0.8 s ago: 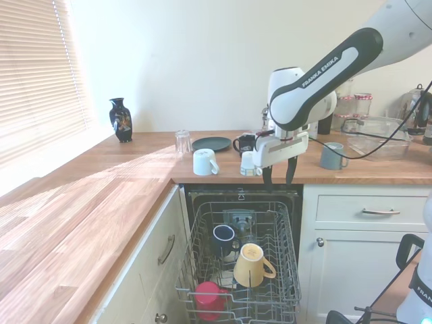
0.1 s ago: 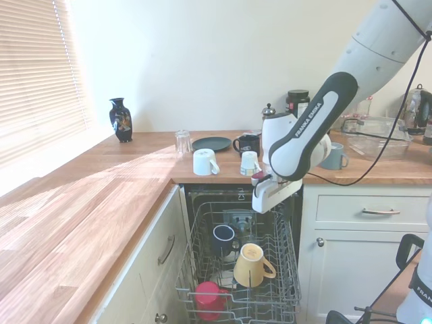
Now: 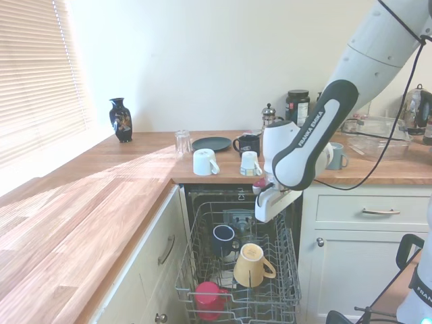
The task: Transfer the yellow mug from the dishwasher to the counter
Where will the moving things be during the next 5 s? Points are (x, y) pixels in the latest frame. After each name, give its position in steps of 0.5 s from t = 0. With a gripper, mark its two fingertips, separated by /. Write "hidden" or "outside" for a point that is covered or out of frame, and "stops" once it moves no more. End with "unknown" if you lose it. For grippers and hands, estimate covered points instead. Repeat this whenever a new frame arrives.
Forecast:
red mug: (210, 301) (210, 301) (210, 301) (210, 301) (210, 301) (210, 301) (210, 301) (209, 301) (208, 298) (209, 294) (209, 292)
gripper: (288, 226)/(273, 239) (285, 246)/(274, 263) (276, 253)/(266, 271) (271, 255)/(261, 272) (268, 262)/(259, 280) (268, 264)/(260, 282) (262, 266)/(254, 284) (261, 267)/(253, 285) (262, 269)/(258, 279) (262, 270)/(261, 273) (262, 267)/(261, 270)

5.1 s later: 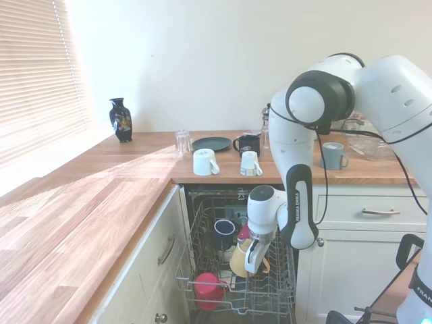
yellow mug: (247, 258) (246, 254) (241, 242) (235, 214) (238, 186) (259, 164) (273, 158) (275, 157) stops
gripper: (262, 266)/(260, 269) (260, 262)/(259, 263) (255, 250)/(254, 251) (244, 227)/(243, 229) (251, 192)/(249, 193) (271, 177)/(270, 178) (287, 170)/(286, 171) (292, 165)/(291, 165) (290, 167)/(289, 168) (286, 165)/(285, 165) (285, 165)/(284, 166)

